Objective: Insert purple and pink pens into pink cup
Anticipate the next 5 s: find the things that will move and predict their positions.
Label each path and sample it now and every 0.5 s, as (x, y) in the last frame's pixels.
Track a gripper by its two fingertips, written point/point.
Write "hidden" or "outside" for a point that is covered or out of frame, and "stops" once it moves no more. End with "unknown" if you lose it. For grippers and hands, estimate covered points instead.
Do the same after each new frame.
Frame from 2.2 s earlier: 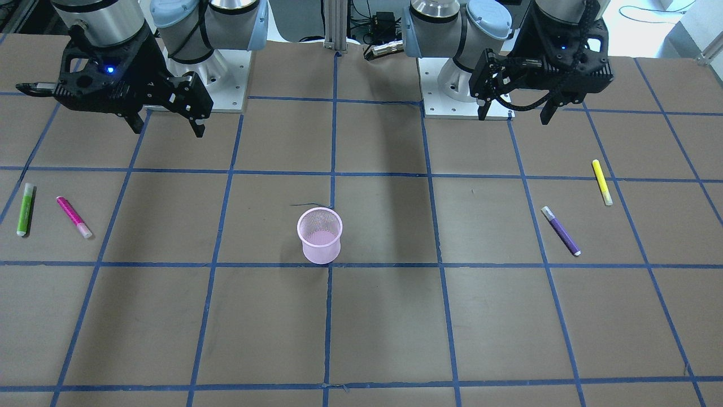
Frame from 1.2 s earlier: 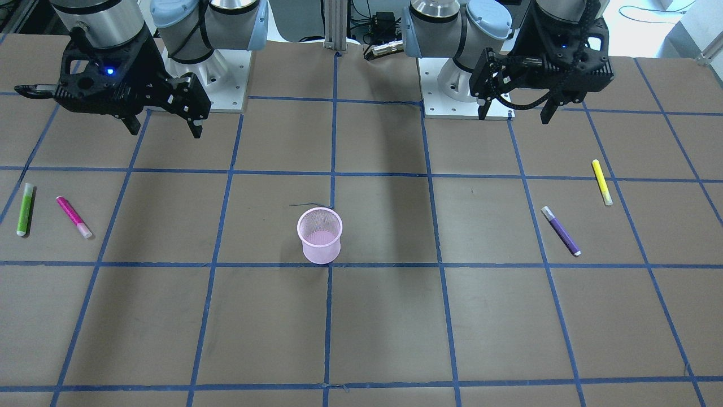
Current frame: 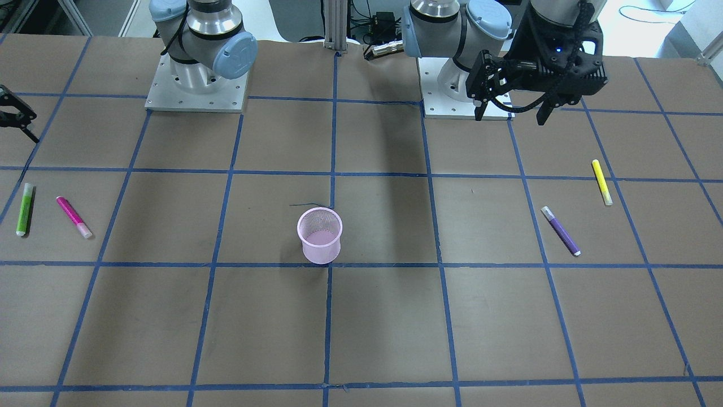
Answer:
pink pen: (75, 217) (75, 217) (75, 217) (75, 217) (75, 217) (75, 216) (74, 217) (74, 225) (73, 233) (141, 228) (210, 223)
robot's left gripper: (536, 122)/(480, 117) (532, 133)/(480, 130) (569, 166)/(526, 171) (584, 208)/(547, 214) (588, 227)/(555, 235) (584, 225)/(554, 235) (584, 227)/(555, 240) (574, 235)/(561, 241) (570, 237)/(559, 242) (568, 239)/(562, 242) (575, 241)/(569, 243)
robot's right gripper: (35, 142)/outside (60, 155)/(20, 183) (65, 171)/(30, 198) (71, 177)/(37, 204) (77, 183)/(45, 209) (78, 187)/(52, 209) (73, 194)/(60, 205) (58, 200)/(52, 206) (42, 218)/(36, 225) (95, 224)/(91, 232) (170, 211)/(168, 219)

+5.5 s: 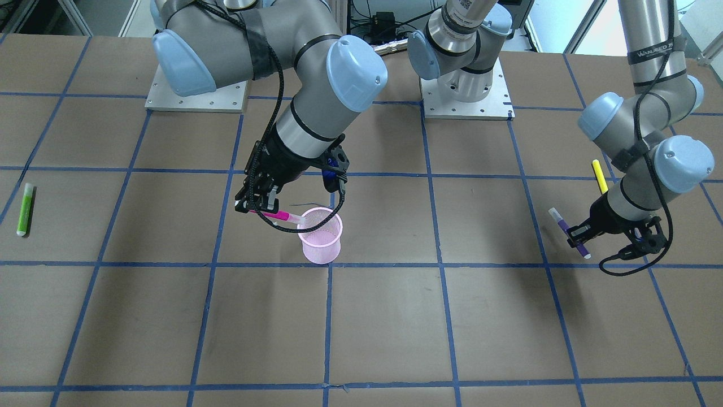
pink pen: (285, 217) (293, 217) (301, 218) (308, 219) (310, 224) (312, 229) stops
purple pen: (569, 233) (565, 233) (561, 233) (557, 232) (552, 230) (547, 228) (494, 218) (424, 205) (353, 191) (343, 200) (335, 210)
robot's left gripper: (576, 242)/(570, 245) (568, 243)/(561, 245) (563, 244)/(556, 245) (564, 242)/(557, 244) (565, 240)/(558, 242) (560, 238)/(553, 239) (502, 236)/(494, 237) (415, 222)/(406, 223) (358, 200)/(348, 200) (352, 212)/(343, 213) (339, 224)/(330, 224)
robot's right gripper: (239, 202)/(239, 210) (266, 201)/(267, 209) (274, 203)/(275, 210) (278, 204)/(278, 211) (286, 200)/(286, 215) (271, 188)/(265, 227) (191, 176)/(138, 202) (181, 161)/(122, 166) (206, 165)/(153, 166) (196, 149)/(141, 149) (183, 142)/(126, 139)

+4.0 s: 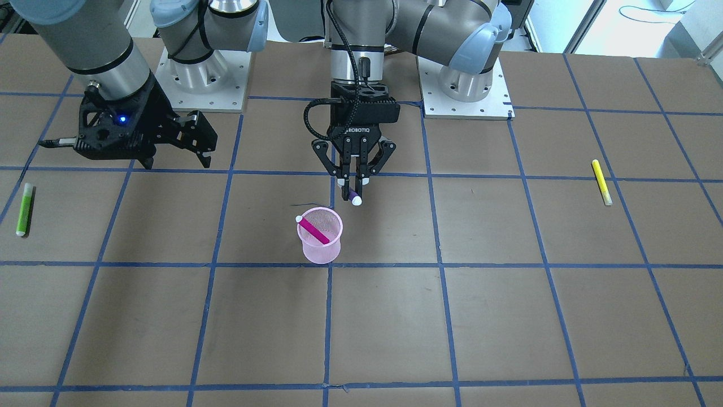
purple pen: (351, 191) (343, 200) (335, 210) (328, 219) (326, 225) (325, 232) stops
robot's left gripper: (357, 200)/(347, 200) (352, 213)/(343, 213) (338, 224)/(329, 224) (331, 230)/(322, 231) (332, 231)/(324, 232) (336, 231)/(327, 232) (346, 231)/(316, 235) (358, 233)/(312, 238) (383, 244)/(335, 252) (453, 231)/(403, 236) (493, 175)/(439, 176)
robot's right gripper: (206, 164)/(153, 165) (195, 148)/(140, 148) (183, 142)/(126, 139) (185, 139)/(127, 137) (188, 135)/(131, 133) (188, 136)/(131, 134) (187, 137)/(131, 134) (190, 135)/(133, 133) stops

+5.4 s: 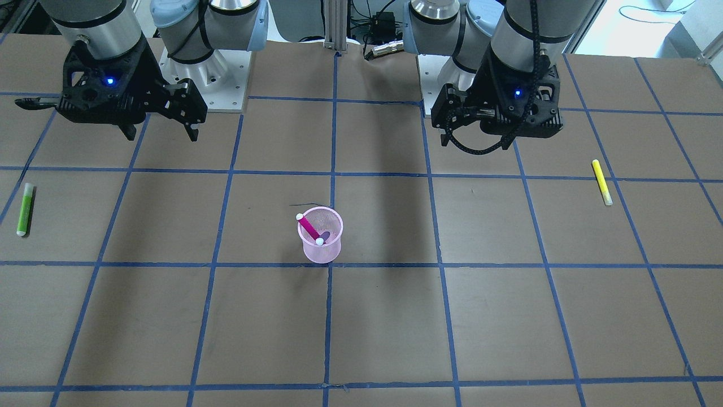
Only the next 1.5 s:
robot's left gripper: (500, 147)/(445, 144) (514, 161)/(457, 158) (511, 150)/(455, 145) (510, 145)/(453, 138)

